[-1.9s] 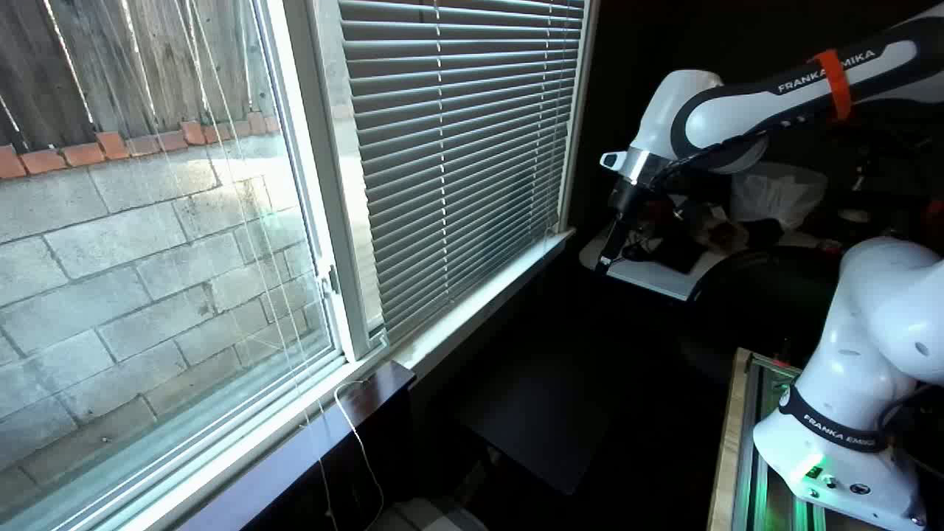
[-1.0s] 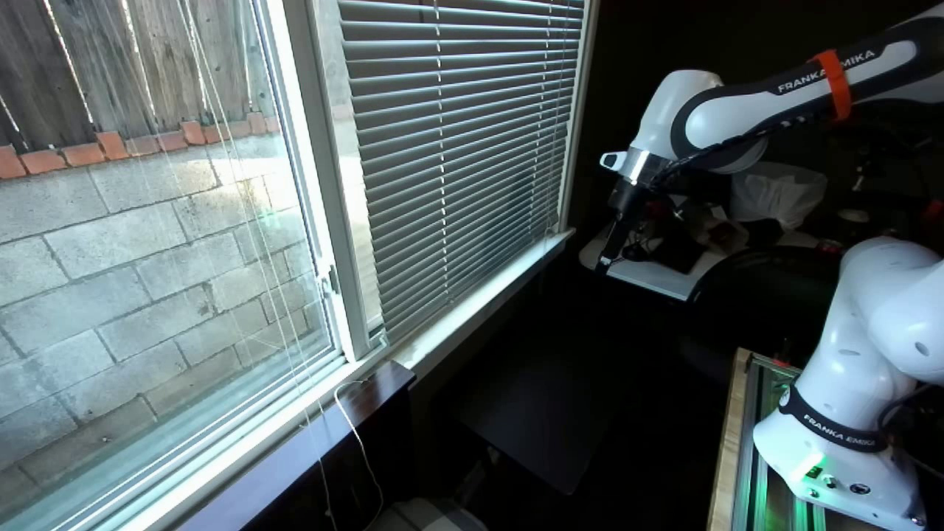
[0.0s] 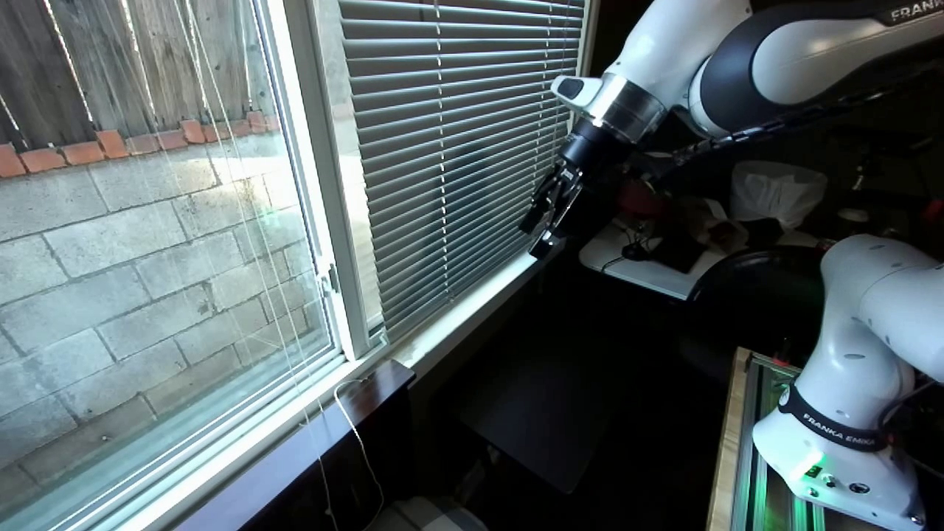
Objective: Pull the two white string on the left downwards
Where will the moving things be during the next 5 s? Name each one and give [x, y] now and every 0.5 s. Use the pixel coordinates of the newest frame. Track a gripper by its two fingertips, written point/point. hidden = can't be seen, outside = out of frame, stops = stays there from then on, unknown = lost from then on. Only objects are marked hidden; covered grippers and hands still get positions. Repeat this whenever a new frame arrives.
gripper: [523, 233]/[535, 258] [497, 223]/[505, 249] [482, 215]/[489, 242] [401, 227]/[399, 260] [338, 246]/[323, 280] [304, 253]/[282, 285] [281, 272]/[269, 287] [277, 273]/[259, 293] [284, 273]/[265, 296] [295, 263]/[267, 295] [268, 260]/[243, 285]

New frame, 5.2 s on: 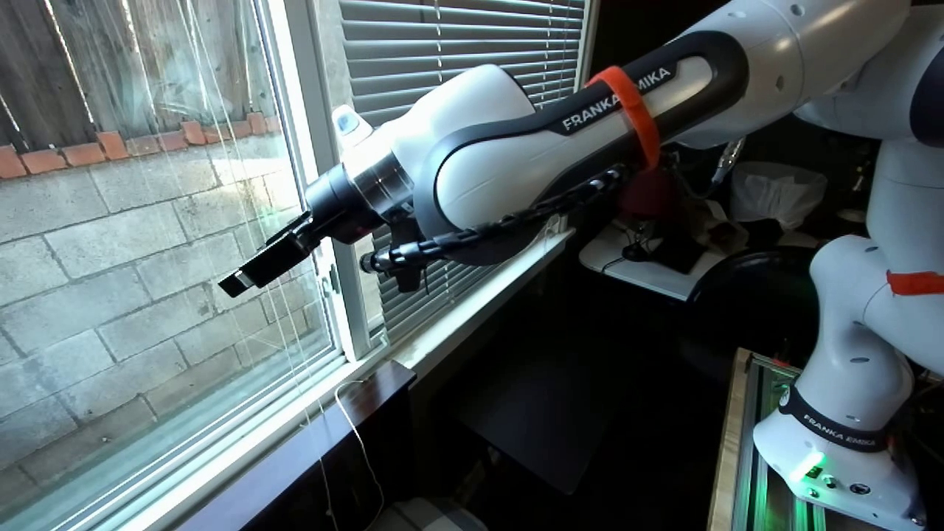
white blind pull strings: [263, 268] [259, 268] [252, 269] [238, 271] [145, 282] [58, 359] [41, 398] [49, 371] [66, 313] [49, 315] [125, 288]
gripper: [261, 257]/[228, 289] [249, 272]/[232, 289] [235, 300]/[234, 301] [229, 297]/[228, 297] [117, 295]/[115, 296] outside outside outside outside outside [82, 339]/[56, 370]

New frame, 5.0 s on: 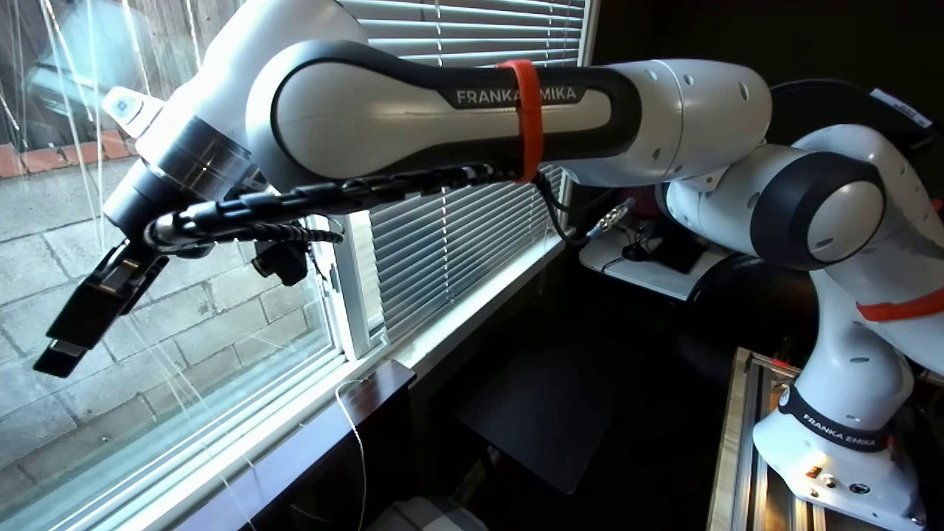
white blind pull strings: [125, 288] [197, 282] [265, 280] [307, 282] [274, 280] [178, 291] [113, 333] [88, 389] [62, 446] [63, 418] [70, 367]
white slatted window blind: hidden hidden hidden hidden hidden hidden hidden hidden hidden [145, 12] [150, 37]
gripper: [82, 339]/[56, 370] [184, 304]/[152, 351] [260, 323]/[250, 355] [304, 341]/[303, 346] [275, 318]/[275, 319] [145, 325]/[145, 327] [15, 459]/[15, 461] outside outside outside outside

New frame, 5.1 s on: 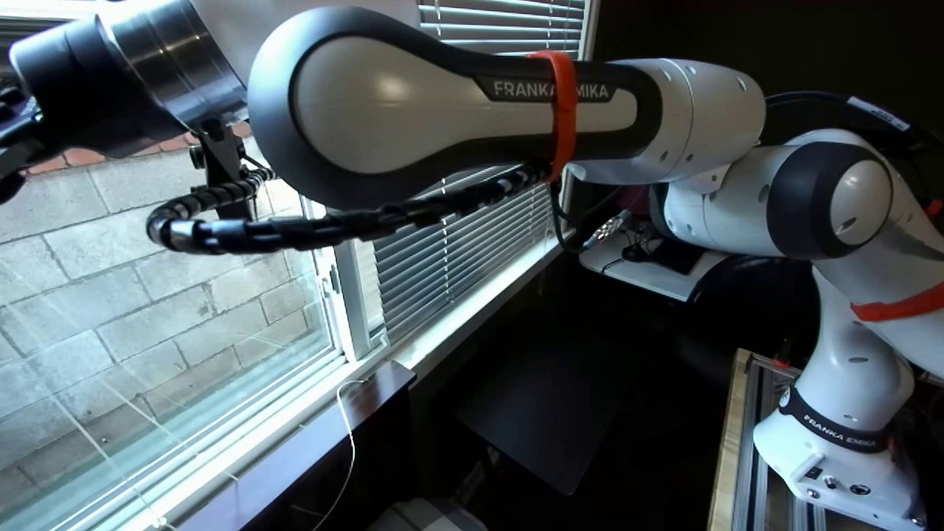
white blind pull strings: [71, 361] [90, 316] [164, 291] [221, 288] [254, 283] [269, 282] [299, 268] [323, 260] [308, 260] [283, 261] [267, 263]
white slatted window blind: [150, 41] [153, 58] [156, 72] [158, 98] [158, 117] [161, 141] [159, 152] stops
gripper: outside outside [66, 140]/[66, 140] [117, 25]/[116, 25] outside outside outside outside outside [314, 44]/[324, 54] [406, 248]/[439, 274]

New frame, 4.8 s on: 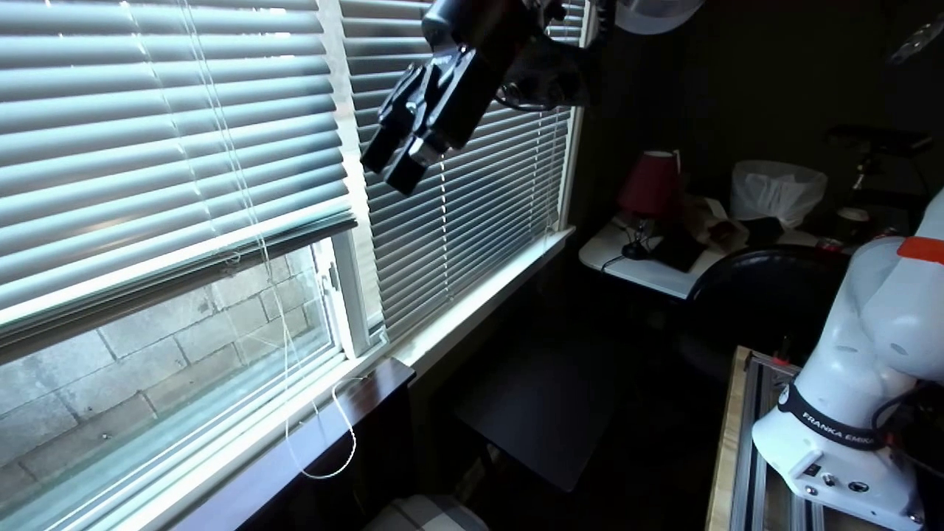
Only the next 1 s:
gripper: [368, 171]/[394, 192] [450, 316]/[485, 344] [452, 321]/[487, 349]

